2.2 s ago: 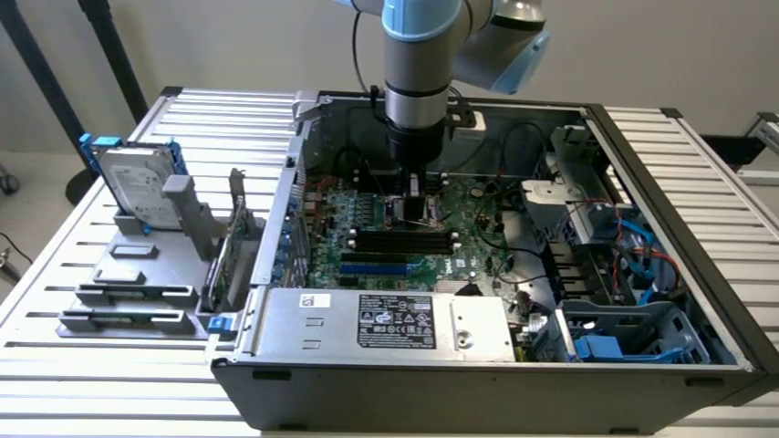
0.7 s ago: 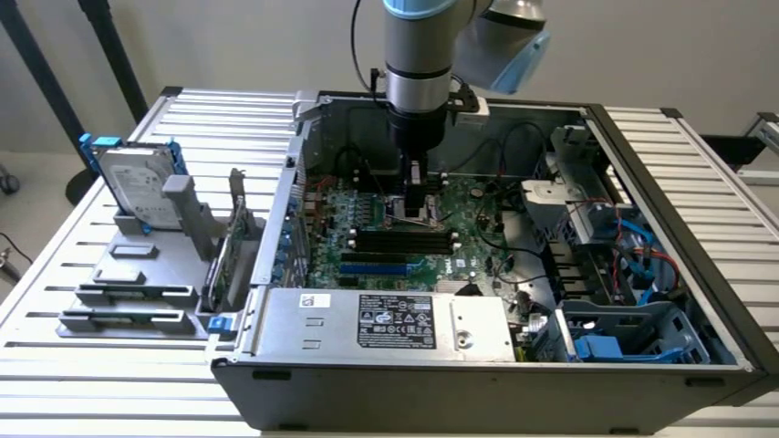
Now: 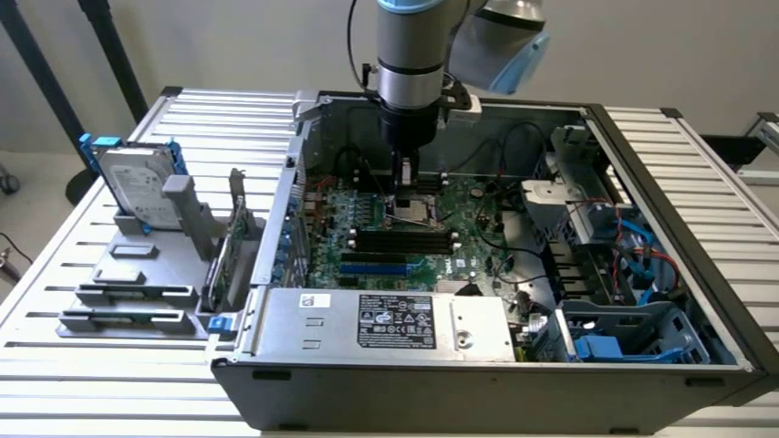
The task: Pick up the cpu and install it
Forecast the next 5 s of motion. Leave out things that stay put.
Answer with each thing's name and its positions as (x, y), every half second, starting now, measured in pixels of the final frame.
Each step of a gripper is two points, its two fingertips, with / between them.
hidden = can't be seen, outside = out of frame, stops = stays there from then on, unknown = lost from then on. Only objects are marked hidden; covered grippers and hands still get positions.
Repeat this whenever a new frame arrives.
gripper: (404, 212)/(403, 201) (395, 205)/(395, 205) (388, 203)/(388, 202) (388, 202)/(388, 202) (388, 202)/(388, 202) (388, 202)/(388, 202) (388, 202)/(388, 202) (401, 201)/(401, 201) (416, 195)/(416, 195) (432, 188)/(432, 188) (449, 182)/(449, 181)

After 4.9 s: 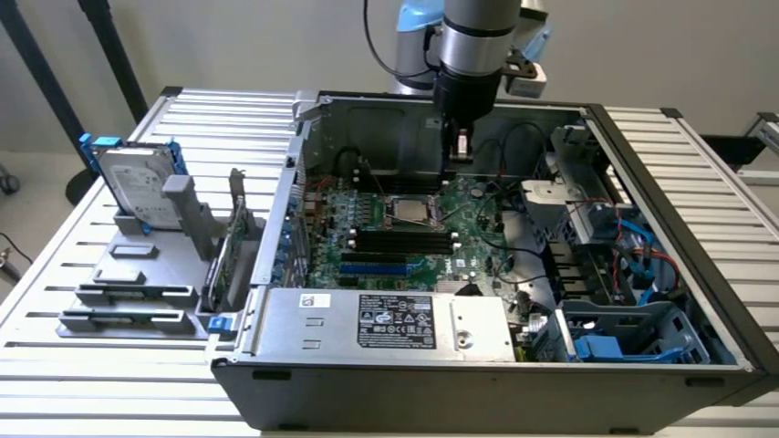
metal CPU socket load plate: (452, 201) (452, 201) (452, 201) (452, 201) (449, 200) (447, 199) (444, 198) (440, 196) (434, 195) (422, 202) (412, 207)
gripper: (445, 183)/(445, 182) (461, 181)/(461, 180) (476, 181)/(476, 181) (485, 186)/(485, 186) (484, 192)/(484, 191) (477, 196)/(477, 195) (467, 196)/(467, 196) (459, 195)/(459, 195) (448, 195)/(448, 195) (435, 195)/(434, 194) (426, 195)/(426, 194)

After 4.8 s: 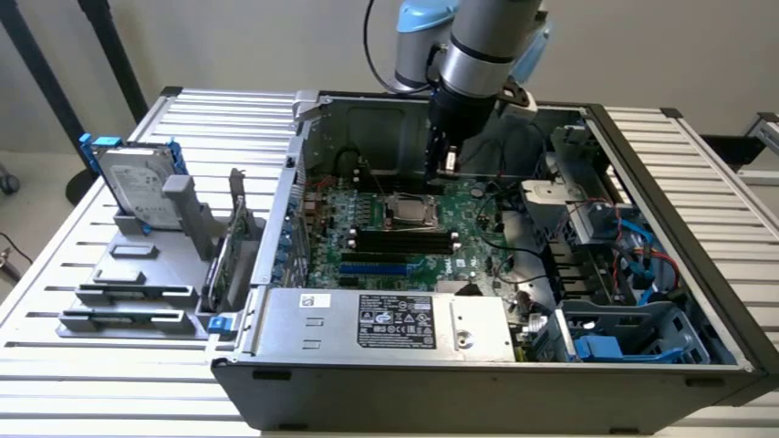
gripper: (429, 194)/(429, 194) (421, 195)/(421, 195) (412, 194)/(412, 194) (400, 193)/(400, 193) (393, 195)/(393, 195) (391, 199)/(391, 199) (390, 202)/(390, 202) (389, 204)/(389, 204) stops

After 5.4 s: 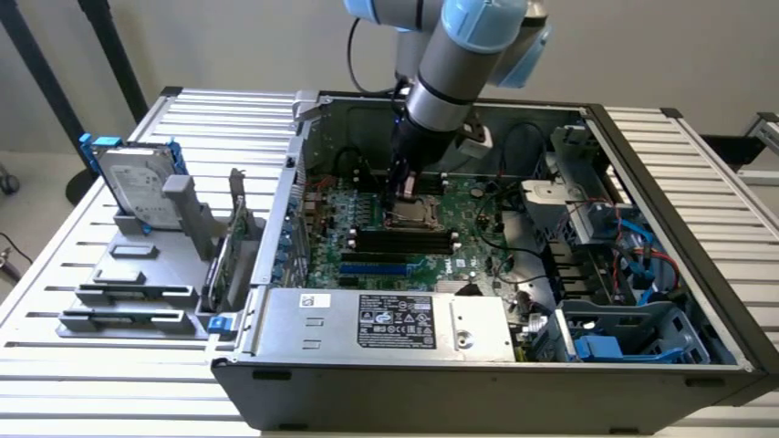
gripper: (387, 210)/(387, 210) (387, 211)/(387, 210) (387, 209)/(387, 209) (385, 207)/(385, 207) (377, 207)/(377, 206) (370, 204)/(370, 204) (364, 199)/(364, 199) (360, 192)/(360, 192) (361, 189)/(361, 188) stops

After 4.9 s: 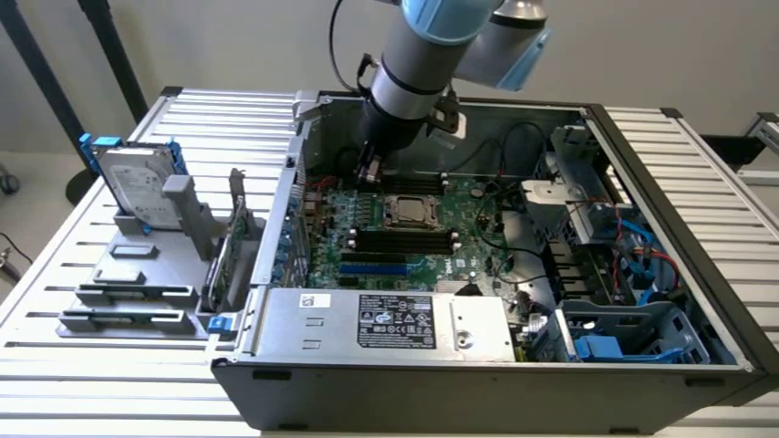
gripper: (362, 186)/(362, 186) (360, 182)/(360, 182) (360, 179)/(360, 179) (361, 177)/(361, 176) (362, 173)/(362, 173) (362, 170)/(362, 169) stops

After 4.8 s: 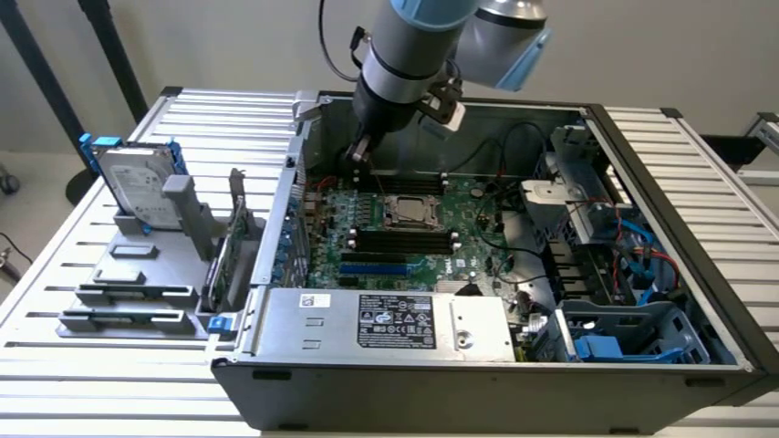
thin metal socket lever: (377, 178) (377, 178) (377, 178) (377, 178) (377, 178) (379, 177) (382, 177) (384, 177) (387, 177) (392, 177) (400, 180)
gripper: (363, 162)/(363, 162) (362, 168)/(362, 167) (363, 172)/(363, 172) (362, 172)/(362, 172) (364, 171)/(364, 171) (365, 170)/(366, 170) (368, 170)/(368, 170) (372, 170)/(372, 170) (379, 170)/(379, 170) (387, 171)/(387, 171) (392, 172)/(393, 172)

